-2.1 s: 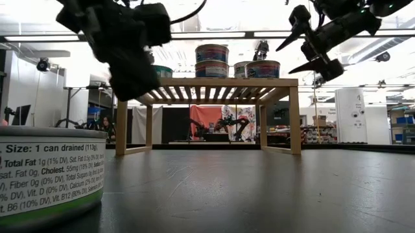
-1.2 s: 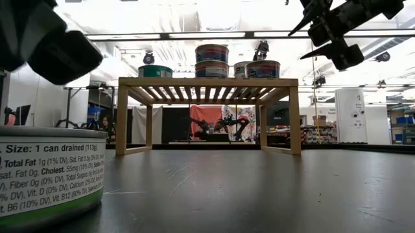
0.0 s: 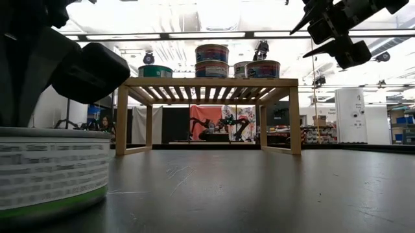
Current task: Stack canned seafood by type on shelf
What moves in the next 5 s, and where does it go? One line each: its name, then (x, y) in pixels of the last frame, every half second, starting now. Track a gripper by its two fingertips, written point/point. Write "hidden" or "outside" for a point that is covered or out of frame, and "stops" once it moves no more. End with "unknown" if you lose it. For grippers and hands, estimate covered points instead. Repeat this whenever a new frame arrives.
green and white tuna can: (45, 176) (65, 163) (121, 158) (143, 154) (143, 154) (143, 154) (143, 154) (143, 154) (143, 154) (143, 155) (140, 155)
left gripper: (10, 131)/(19, 131) (75, 135)/(81, 134) (119, 137)/(123, 137) (139, 115)/(144, 113) (133, 41)/(139, 32) (84, 70)/(88, 65) (110, 83)/(113, 79) (126, 97)/(128, 94) (125, 113)/(128, 109) (125, 128)/(128, 125) (121, 136)/(125, 133)
right gripper: (290, 34)/(302, 56) (294, 27)/(307, 52) (294, 27)/(307, 52) (294, 27)/(307, 52) (267, 36)/(278, 65) (248, 55)/(263, 90) (207, 72)/(224, 106) (181, 83)/(201, 118) (178, 87)/(200, 124) (175, 91)/(198, 130) (173, 92)/(197, 134)

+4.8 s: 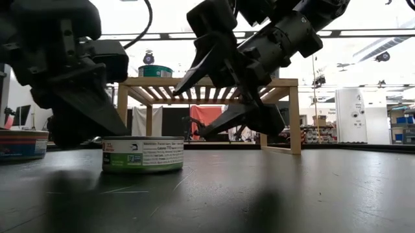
green and white tuna can: (143, 155) (134, 155) (125, 155) (124, 155) (121, 150) (108, 129) (124, 141) (124, 138) stops
left gripper: (124, 137)/(128, 135) (117, 133)/(120, 129) (109, 129)/(112, 124) (100, 133)/(104, 130) (89, 138)/(93, 135) (69, 145)/(73, 139) (85, 140)/(90, 136) (86, 143)/(90, 139) stops
right gripper: (174, 94)/(198, 134) (172, 90)/(196, 135) (171, 87)/(195, 135) (170, 90)/(197, 137) (167, 95)/(197, 140) (154, 102)/(185, 151) (139, 87)/(159, 145) (138, 100)/(167, 154) (132, 100)/(162, 153) (128, 97)/(154, 147) (132, 105)/(153, 139)

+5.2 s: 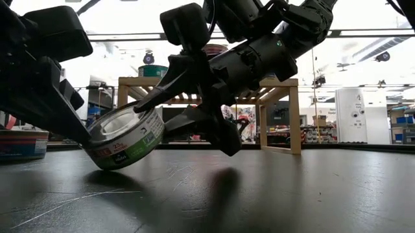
green and white tuna can: (123, 135) (140, 129) (179, 52) (207, 18) (230, 31) (243, 44) (247, 52) (250, 55) stops
left gripper: (87, 144)/(91, 138) (93, 130)/(97, 126) (108, 86)/(111, 82) (137, 54)/(141, 50) (166, 39)/(169, 35) (180, 41)/(184, 36) (182, 47)/(187, 42) stops
right gripper: (135, 110)/(154, 136) (152, 104)/(169, 127) (188, 37)/(202, 54) (216, 8)/(226, 22) (238, 22)/(243, 35) (251, 34)/(253, 48) (254, 42)/(257, 55) (254, 45)/(259, 58) (253, 45)/(259, 59) stops

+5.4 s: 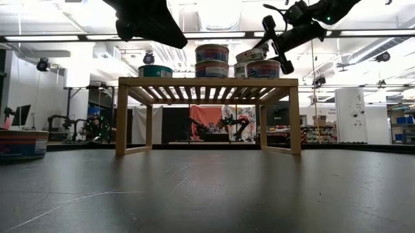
left gripper: (183, 48)/(187, 43) (183, 49)/(187, 43) (183, 49)/(187, 43) (183, 49)/(188, 44) (184, 49)/(188, 44) (184, 50)/(188, 44) (184, 50)/(188, 45) (184, 51)/(188, 46) (184, 51)/(189, 46) (187, 45)/(192, 40) (196, 27)/(201, 23)
right gripper: (251, 49)/(259, 63) (247, 49)/(259, 67) (246, 48)/(259, 67) (245, 49)/(258, 68) (244, 50)/(258, 68) stops

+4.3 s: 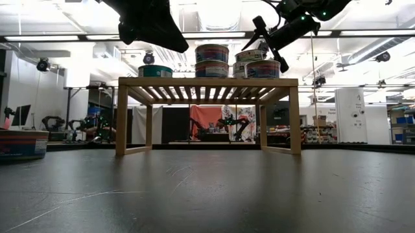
left gripper: (184, 52)/(189, 47) (193, 34)/(197, 30) (202, 16)/(206, 13) (215, 6)/(219, 5) (236, 27)/(240, 23) (238, 38)/(242, 35) (238, 45)/(241, 42) (237, 45)/(240, 42) (236, 37)/(239, 34) outside outside

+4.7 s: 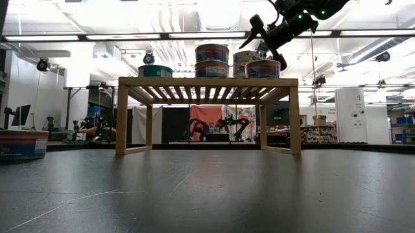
right gripper: (239, 49)/(255, 67) outside outside outside outside outside outside outside (288, 45)/(292, 48) outside (357, 38)/(361, 41)

